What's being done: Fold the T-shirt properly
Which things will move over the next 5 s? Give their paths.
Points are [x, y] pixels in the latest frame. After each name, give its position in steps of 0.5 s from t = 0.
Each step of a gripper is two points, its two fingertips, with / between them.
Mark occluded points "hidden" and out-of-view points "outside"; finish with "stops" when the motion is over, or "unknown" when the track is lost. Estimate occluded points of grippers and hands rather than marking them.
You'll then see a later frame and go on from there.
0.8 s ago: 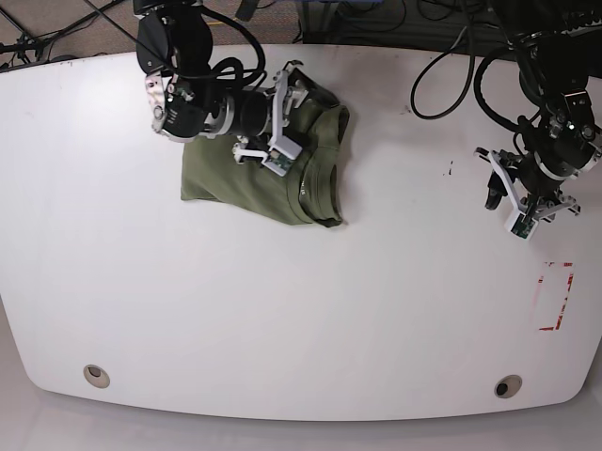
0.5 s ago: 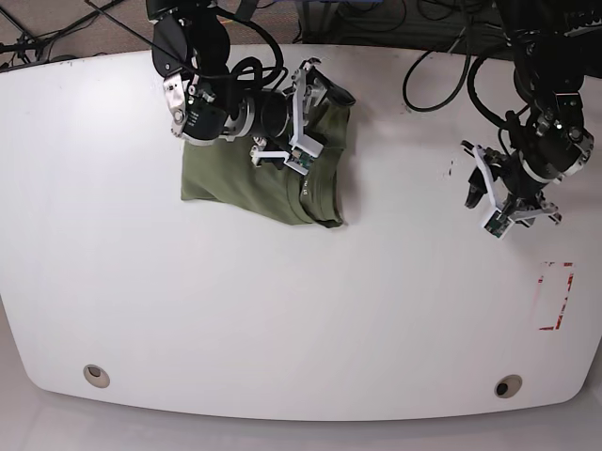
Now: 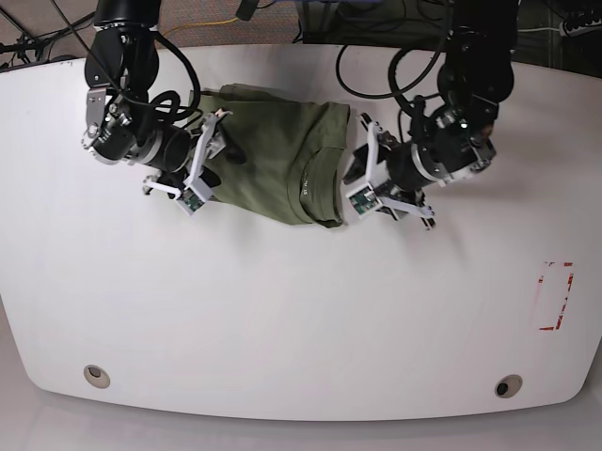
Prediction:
olive green T-shirt: [266, 154] [266, 154] [269, 153] [278, 153] [314, 168] [330, 173] [340, 174] [364, 178] [442, 192] [559, 175] [589, 168]
robot's left gripper: [361, 208]/[348, 188] [284, 168]/[275, 147] [311, 160]/[302, 141] [334, 172]/[325, 154] [366, 223]/[357, 204] [376, 279]/[364, 260] [359, 239]/[332, 217] [351, 206]/[317, 190] [444, 213]/[412, 203] [577, 192]/[549, 186] outside/[577, 198]
robot's right gripper: [246, 162]/[223, 182] [193, 203]/[183, 210] [199, 204]/[190, 208] [208, 172]/[199, 177] [245, 136]/[237, 144] [334, 125]/[327, 135] [280, 153]/[272, 161] [230, 170]/[221, 177] [213, 166]/[204, 172] [206, 170]/[196, 176] [205, 170]/[195, 177]

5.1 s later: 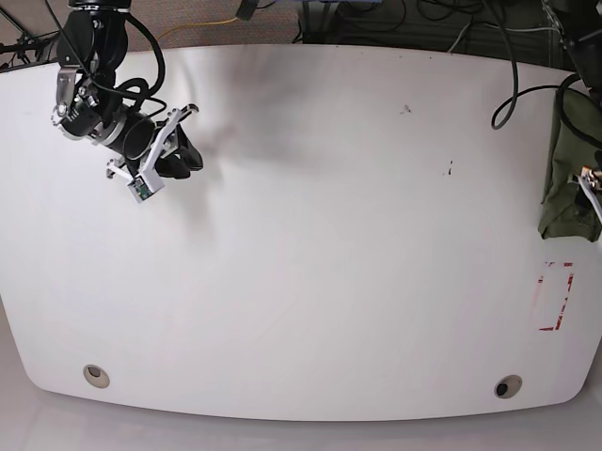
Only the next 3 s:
robot's left gripper: outside/[581, 220] [510, 245]/[484, 236] [452, 154]/[425, 144] [434, 35]/[407, 24] outside outside [426, 19]/[406, 18]
robot's right gripper: [199, 171]/[189, 177] [191, 182]/[180, 188] [181, 126]/[170, 130] [171, 41]/[160, 43] outside outside [219, 7]/[210, 8]

